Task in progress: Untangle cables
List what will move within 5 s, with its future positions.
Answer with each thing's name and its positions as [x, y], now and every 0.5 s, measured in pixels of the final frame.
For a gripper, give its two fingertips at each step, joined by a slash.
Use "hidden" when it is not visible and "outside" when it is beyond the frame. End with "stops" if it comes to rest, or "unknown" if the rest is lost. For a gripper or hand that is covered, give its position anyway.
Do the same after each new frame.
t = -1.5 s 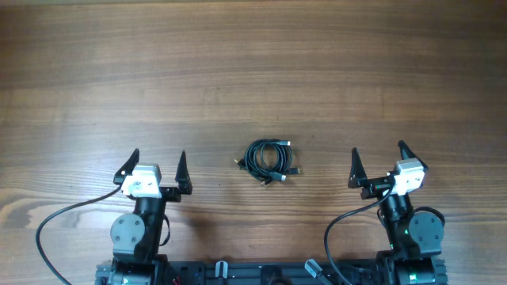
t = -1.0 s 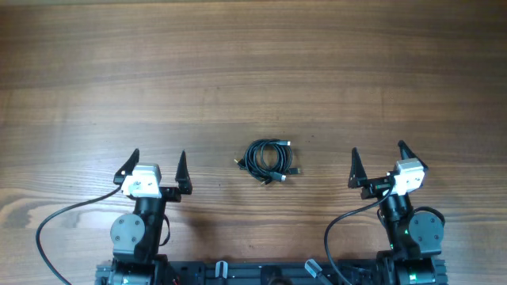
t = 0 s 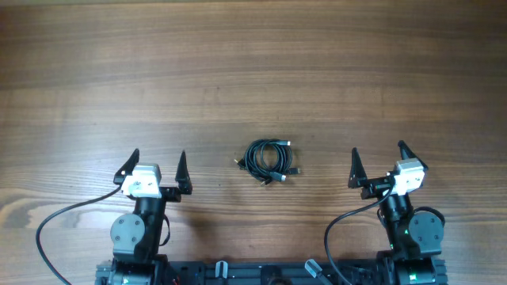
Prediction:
thick black cable: [270, 161] [270, 161] [270, 161] [270, 161] [270, 161] [270, 161] [270, 161] [270, 161] [273, 161] [280, 160] [284, 155]
robot's left gripper: [139, 150]/[182, 152] [162, 148]/[201, 159] [159, 138]/[199, 152] [204, 141]/[239, 132] [202, 141]/[240, 129] [227, 161]/[263, 151] [226, 158]/[262, 149] [238, 158]/[264, 152] [262, 163]/[275, 160] [268, 163]/[268, 162] [271, 157]/[272, 157]
robot's right gripper: [354, 149]/[398, 142] [354, 149]/[398, 142] [354, 149]/[398, 142] [354, 149]/[398, 142] [354, 149]/[398, 142] [354, 149]/[398, 142] [356, 151]/[384, 142] [317, 127]/[340, 141] [311, 129]/[332, 144] [314, 127]/[337, 143] [314, 127]/[337, 143]

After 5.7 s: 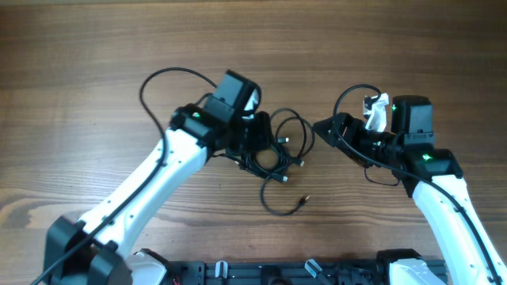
thick black cable: [287, 154] [294, 115] [306, 106] [311, 111] [316, 116] [307, 101] [293, 87] [285, 95] [271, 97] [268, 106] [278, 104]
robot's left gripper: [273, 141]/[273, 141] [279, 113]/[280, 113] [283, 96]/[283, 96] [290, 104]/[290, 104] [240, 95]/[240, 95] [233, 120]/[253, 91] [231, 122]/[261, 104] [238, 121]/[264, 105] [240, 117]/[257, 105] [230, 119]/[230, 118] [184, 114]/[184, 113]
robot's right gripper: [314, 127]/[337, 143] [314, 127]/[337, 143] [314, 126]/[337, 139] [317, 104]/[324, 104] [329, 113]/[330, 113] [335, 95]/[335, 95] [318, 75]/[318, 75] [302, 83]/[302, 84] [297, 82]/[297, 83] [299, 88]/[299, 89] [316, 86]/[317, 86]

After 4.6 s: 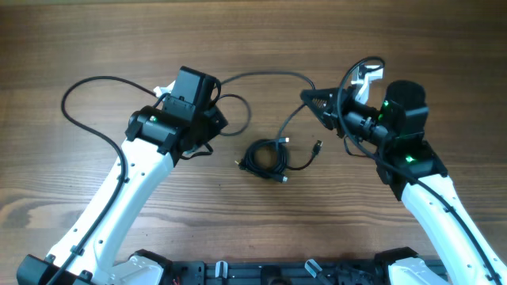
thick black cable: [266, 112] [281, 101] [352, 60] [401, 35] [420, 33] [433, 35] [440, 37] [436, 36] [428, 33] stops
robot's left gripper: [211, 123]/[212, 123] [199, 109]/[199, 109] [201, 85]/[241, 76] [199, 92]/[239, 83] [199, 92]/[239, 83] [199, 92]/[239, 84] [199, 92]/[239, 84] [199, 92]/[239, 84] [199, 92]/[239, 84] [199, 92]/[239, 84] [203, 81]/[242, 73]
robot's right gripper: [304, 94]/[304, 94] [324, 81]/[325, 81] [403, 49]/[403, 49] outside outside [440, 54]/[472, 59] [468, 82]/[484, 94] [467, 73]/[473, 82] [465, 25]/[487, 49] [445, 2]/[464, 29] [279, 99]/[309, 105]

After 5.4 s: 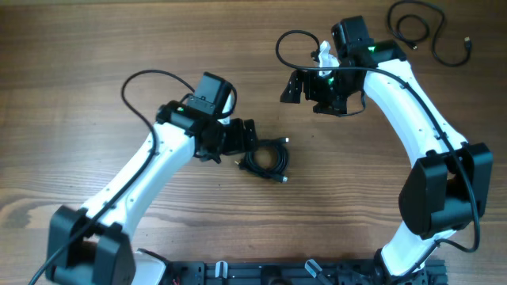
long black cable with silver plugs: [266, 160] [266, 160] [267, 156] [258, 152] [249, 154] [248, 151] [246, 127] [243, 107] [239, 98] [224, 107] [221, 116]
robot's left gripper: [225, 150]/[258, 144] [244, 151]/[256, 149] [250, 152]/[256, 152] [258, 138]/[258, 138] [227, 154]/[248, 150] [229, 157]/[235, 155] [227, 116]/[227, 116] [228, 117]/[232, 115] [202, 123]/[226, 108] [205, 123]/[212, 119] [175, 125]/[175, 125]
robot's right gripper: [282, 99]/[314, 109] [282, 98]/[313, 108] [282, 97]/[313, 107] [282, 97]/[313, 106] [282, 97]/[313, 106] [282, 96]/[313, 106] [264, 106]/[287, 109] [273, 112]/[274, 112] [260, 96]/[260, 97] [232, 105]/[233, 106] [240, 112]/[240, 112]

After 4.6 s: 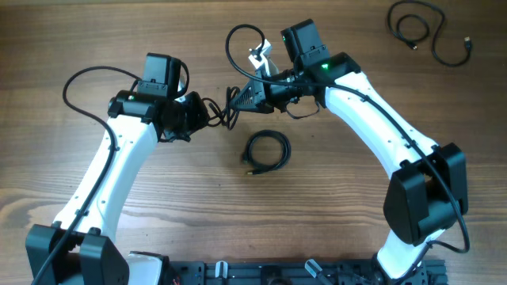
long black cable with silver plugs: [223, 110] [221, 117] [196, 97] [207, 110] [222, 110] [229, 95] [222, 76] [238, 84] [244, 103] [286, 86] [292, 70]
robot's left gripper: [200, 122]/[207, 119] [171, 125]/[171, 125] [163, 118]/[163, 117] [198, 120]/[198, 120] [203, 108]/[204, 108] [201, 78]/[201, 77] [189, 67]/[189, 67] [169, 100]/[172, 88] [140, 128]/[156, 93] [148, 125]/[166, 92] [210, 111]/[240, 98]
robot's right gripper: [232, 106]/[232, 106] [249, 116]/[250, 117] [237, 99]/[267, 104] [273, 110]/[277, 111] [244, 103]/[263, 105] [233, 115]/[255, 112] [252, 117]/[260, 117] [317, 79]/[317, 80] [306, 80]/[306, 80] [317, 8]/[317, 8] outside

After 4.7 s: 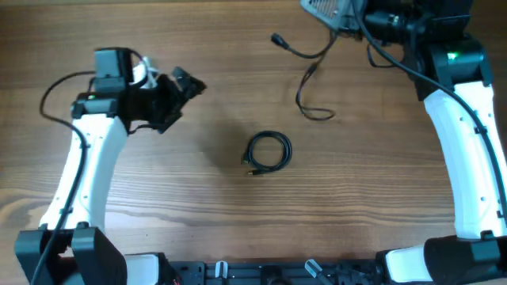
long black cable with silver plugs: [312, 73] [279, 69] [246, 64] [240, 63] [239, 63] [240, 66] [242, 69] [243, 69] [246, 68] [280, 73] [335, 84]
robot's left gripper: [180, 113]/[202, 86] [208, 111]/[239, 98] [233, 119]/[259, 101] [236, 108]/[243, 102] [234, 107]/[243, 101] [224, 100]/[233, 92] [228, 114]/[238, 100] [231, 112]/[239, 96] [237, 105]/[237, 105] [136, 86]/[136, 86] [142, 83]/[142, 83]
robot's right gripper: [300, 3]/[301, 3] outside outside outside outside outside outside outside outside [500, 18]/[501, 19] outside

